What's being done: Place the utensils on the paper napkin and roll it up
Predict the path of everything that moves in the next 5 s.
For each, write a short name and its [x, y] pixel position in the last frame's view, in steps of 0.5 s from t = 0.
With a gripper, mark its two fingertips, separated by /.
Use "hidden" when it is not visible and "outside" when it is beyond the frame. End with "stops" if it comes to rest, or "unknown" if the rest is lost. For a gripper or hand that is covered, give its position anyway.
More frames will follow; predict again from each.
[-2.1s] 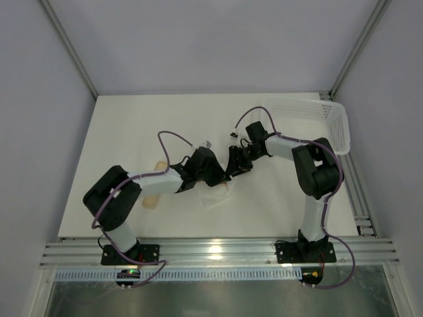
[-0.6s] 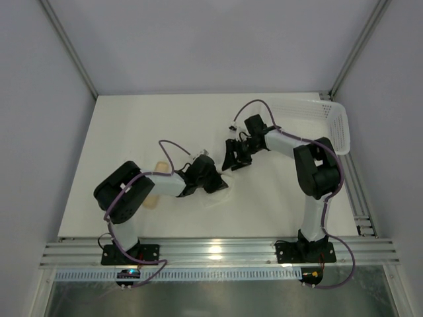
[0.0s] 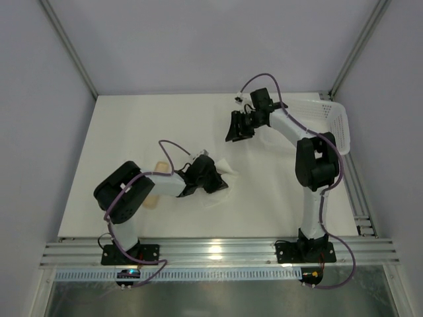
robot's left gripper: [227, 186]/[227, 186] [227, 186]/[227, 186] [227, 186]/[227, 186] [227, 186]/[227, 186] [227, 186]/[227, 186] [227, 186]/[227, 186] [225, 186]/[225, 186] [220, 176]/[220, 176] [209, 162]/[209, 162] [214, 166]/[214, 166] [216, 170]/[216, 170]
robot's right gripper: [226, 141]/[232, 141] [224, 157]/[224, 157] [223, 166]/[223, 166] [222, 168]/[222, 168] [221, 170]/[221, 170] [220, 176]/[220, 176] stops

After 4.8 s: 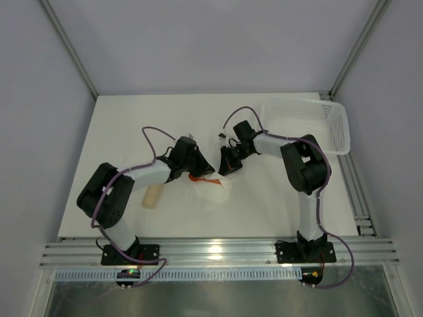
robot's left gripper: [214, 170]/[214, 170] [214, 174]/[214, 174] [216, 181]/[216, 181] [217, 183]/[217, 183] [215, 186]/[215, 186] stops
robot's right gripper: [219, 177]/[219, 177] [219, 177]/[219, 177] [219, 177]/[219, 177] [219, 177]/[219, 177] [219, 176]/[219, 176] [220, 174]/[220, 174] [220, 181]/[220, 181] [218, 184]/[218, 184] [223, 169]/[223, 169] [232, 175]/[232, 175] [233, 175]/[233, 175]

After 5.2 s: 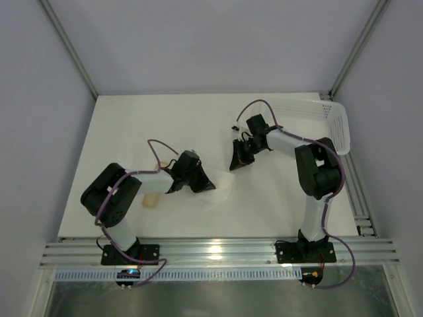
robot's right gripper: [230, 169]/[230, 169] [217, 168]/[217, 168] [210, 175]/[210, 175] [209, 174]/[209, 174] [205, 166]/[205, 166] [200, 167]/[200, 167] [199, 173]/[199, 173] [199, 173]/[199, 173] [205, 175]/[205, 175] [207, 174]/[207, 174] [206, 164]/[208, 165]

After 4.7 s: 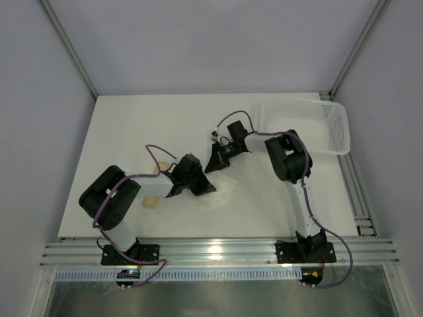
robot's left gripper: [215, 189]/[215, 189] [214, 188]/[214, 188] [214, 188]/[214, 188] [214, 188]/[214, 188] [213, 188]/[213, 188] [213, 188]/[213, 188] [213, 188]/[213, 188] [213, 188]/[213, 188] [211, 189]/[213, 188] [200, 185]/[205, 182] [186, 205]/[192, 197]
robot's right gripper: [206, 172]/[206, 172] [212, 151]/[214, 151] [227, 178]/[227, 178] [220, 185]/[220, 185] [217, 182]/[217, 182] [215, 181]/[215, 181] [217, 180]/[217, 180] [217, 182]/[217, 182] stops

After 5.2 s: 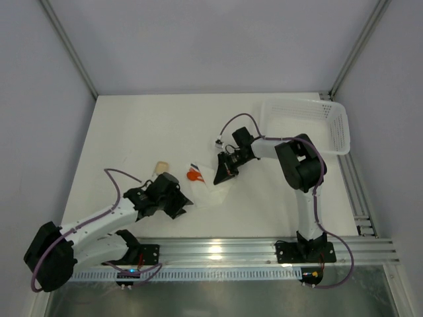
robot's left gripper: [186, 210]/[192, 203] [194, 206]/[200, 199] [195, 206]/[201, 199] [196, 209]/[201, 203] [196, 209]/[200, 203] [198, 206]/[199, 204] [196, 197]/[196, 197] [198, 193]/[198, 193] [189, 204]/[195, 197] [192, 209]/[198, 203] [195, 207]/[200, 201]

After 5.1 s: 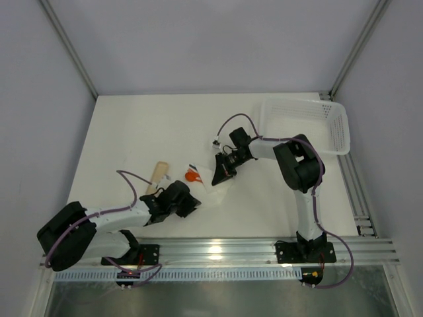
white paper napkin: [211, 188] [211, 188] [212, 183] [212, 181] [212, 180] [212, 179] [212, 179] [213, 178] stops
robot's left gripper: [196, 206]/[199, 202] [196, 203]/[196, 203] [202, 183]/[202, 183] [207, 172]/[207, 172] [211, 173]/[211, 173] [210, 170]/[210, 170] [210, 169]/[210, 169] [211, 168]/[211, 168] [210, 170]/[210, 170] [209, 170]/[209, 170] [212, 164]/[212, 164]
robot's right gripper: [213, 185]/[213, 185] [213, 185]/[213, 185] [212, 185]/[212, 185] [212, 185]/[212, 185] [212, 185]/[212, 185] [212, 185]/[212, 185] [213, 184]/[213, 184] [217, 180]/[217, 180] [219, 176]/[219, 176] [225, 164]/[225, 164] [225, 164]/[225, 164]

